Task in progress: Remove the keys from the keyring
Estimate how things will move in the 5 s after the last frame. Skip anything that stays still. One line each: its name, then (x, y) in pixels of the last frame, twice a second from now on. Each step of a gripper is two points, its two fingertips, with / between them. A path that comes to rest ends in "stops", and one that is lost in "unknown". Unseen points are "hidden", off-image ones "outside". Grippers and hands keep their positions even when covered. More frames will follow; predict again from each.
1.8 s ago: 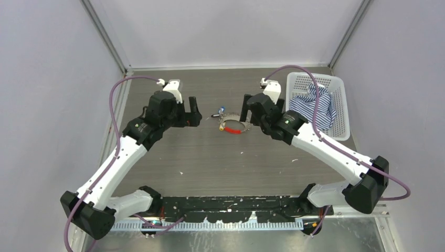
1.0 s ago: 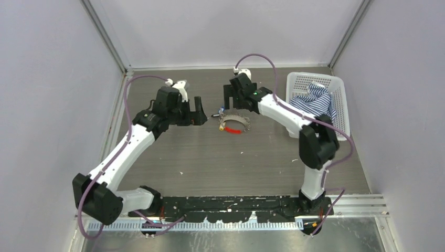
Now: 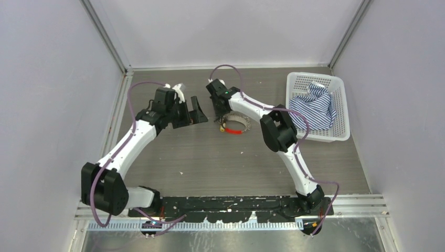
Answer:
large metal keyring with red grip and keys: (235, 124) (225, 117) (221, 113) (217, 112) (214, 109) (216, 110) (216, 112) (217, 107) (214, 106) (214, 114) (217, 125)
robot's left gripper: (190, 124)/(207, 119) (194, 131)/(208, 124) (200, 120)/(207, 116) (211, 112)/(218, 115) (201, 109)/(208, 113) (206, 113)/(213, 116) (201, 110)/(208, 116) (208, 108)/(215, 112) (208, 116)/(214, 119) (211, 115)/(212, 116) (207, 126)/(208, 126)
robot's right gripper: (220, 114)/(223, 114) (221, 109)/(222, 109) (222, 90)/(223, 90) (215, 95)/(216, 95) (213, 90)/(214, 90) (212, 91)/(213, 91) (212, 91)/(213, 92) (213, 89)/(214, 90) (213, 89)/(214, 89) (222, 98)/(227, 99) (233, 108)/(248, 109)

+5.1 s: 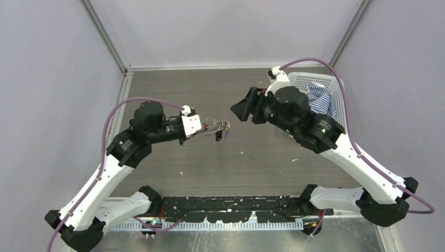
large metal keyring with red grip and keys: (216, 128) (218, 124) (219, 123) (221, 121) (222, 120) (221, 122) (224, 125) (226, 130) (231, 133) stops
robot's left gripper: (207, 127)/(207, 128) (208, 124)/(208, 125) (210, 122)/(210, 123) (212, 120)/(212, 121) (213, 120)/(213, 121) (214, 121)/(214, 122) (215, 124)/(216, 125) (220, 131)/(220, 132) (227, 135)/(227, 136) (230, 134)/(231, 135) (230, 137)/(236, 149)
robot's right gripper: (232, 108)/(247, 108) (217, 134)/(224, 129) (220, 130)/(228, 125) (221, 125)/(229, 121) (219, 128)/(226, 124) (227, 124)/(229, 123) (232, 122)/(232, 121) (234, 125)/(234, 124) (238, 127)/(239, 126) (240, 127)/(241, 127) (229, 121)/(230, 121)

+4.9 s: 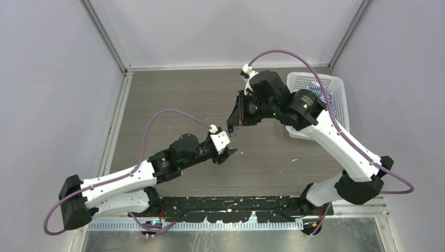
large metal keyring with red grip and keys: (229, 134) (235, 130) (232, 133) (230, 137) (240, 142) (245, 150) (244, 150) (242, 146) (239, 142) (235, 140) (235, 138)
robot's left gripper: (231, 136)/(237, 148) (215, 125)/(221, 137) (223, 130)/(224, 137) (226, 124)/(228, 129) (231, 126)/(232, 132) (236, 126)/(236, 132) (237, 127)/(237, 133) (240, 131)/(239, 136) (240, 134)/(240, 135) (238, 132)/(238, 132) (237, 127)/(238, 128)
robot's right gripper: (230, 122)/(230, 122) (234, 120)/(235, 120) (239, 128)/(240, 128) (240, 130)/(241, 130) (241, 131)/(241, 131) (241, 133)/(241, 133) (240, 135)/(241, 134) (240, 135)/(240, 135) (241, 134)/(241, 134) (246, 137)/(247, 136) (245, 136)/(245, 136)

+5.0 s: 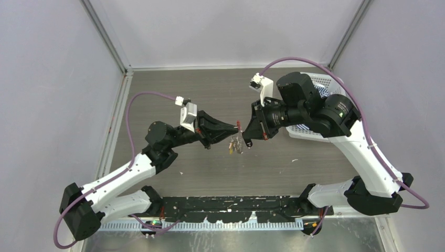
large metal keyring with red grip and keys: (237, 139) (235, 137) (232, 136) (237, 138) (240, 140) (240, 136) (235, 128) (231, 122) (234, 111) (234, 108) (234, 112)
robot's left gripper: (237, 127)/(237, 127) (237, 123)/(237, 124) (236, 125)/(236, 126) (239, 128)/(239, 129) (235, 120)/(239, 134) (230, 121)/(233, 130) (232, 122)/(236, 131) (231, 114)/(237, 126) (231, 107)/(243, 119) (233, 97)/(238, 101) (228, 103)/(233, 109)
robot's right gripper: (245, 136)/(245, 136) (244, 134)/(244, 133) (245, 130)/(245, 130) (246, 130)/(247, 130) (248, 130)/(249, 130) (244, 127)/(245, 126) (241, 120)/(242, 119) (237, 110)/(238, 110) (236, 95)/(236, 95) (233, 89)/(233, 89) (238, 96)/(239, 96)

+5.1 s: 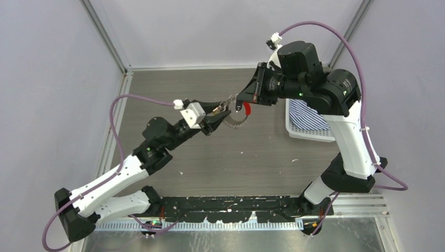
large metal keyring with red grip and keys: (236, 113) (236, 136) (228, 132) (228, 134) (227, 129) (226, 128) (231, 129) (231, 131) stops
robot's left gripper: (225, 103)/(230, 109) (233, 116)/(233, 116) (234, 112)/(234, 114) (224, 111)/(226, 118) (215, 110)/(217, 117) (223, 106)/(225, 112) (223, 107)/(225, 114) (225, 110)/(226, 115) (227, 112)/(227, 113) stops
robot's right gripper: (239, 98)/(240, 98) (235, 104)/(236, 104) (237, 101)/(237, 101) (230, 104)/(231, 104) (228, 110)/(228, 111) (226, 112)/(226, 112) (226, 112)/(226, 113) (226, 112)/(226, 112) (225, 112)/(226, 112) (232, 110)/(233, 110) (234, 111)/(235, 111)

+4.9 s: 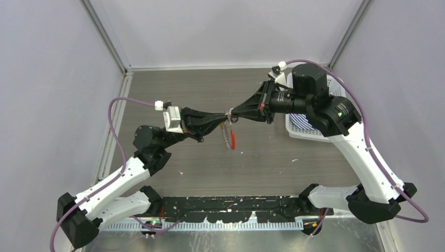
large metal keyring with red grip and keys: (229, 133) (232, 130) (236, 127) (238, 125) (232, 131) (236, 129) (239, 129) (239, 129) (240, 127) (233, 130) (242, 129)
robot's left gripper: (226, 114)/(226, 114) (224, 111)/(226, 117) (223, 108)/(227, 119) (231, 106)/(233, 114) (231, 105)/(233, 112) (236, 109)/(237, 115) (237, 111)/(237, 111) (234, 111)/(234, 111) (232, 106)/(234, 115) (233, 102)/(236, 112) (240, 106)/(241, 112)
robot's right gripper: (235, 111)/(235, 111) (236, 108)/(236, 108) (237, 105)/(237, 105) (236, 108)/(237, 109) (237, 109)/(237, 110) (237, 109)/(237, 110) (237, 109)/(237, 110) (243, 111)/(243, 111) stops

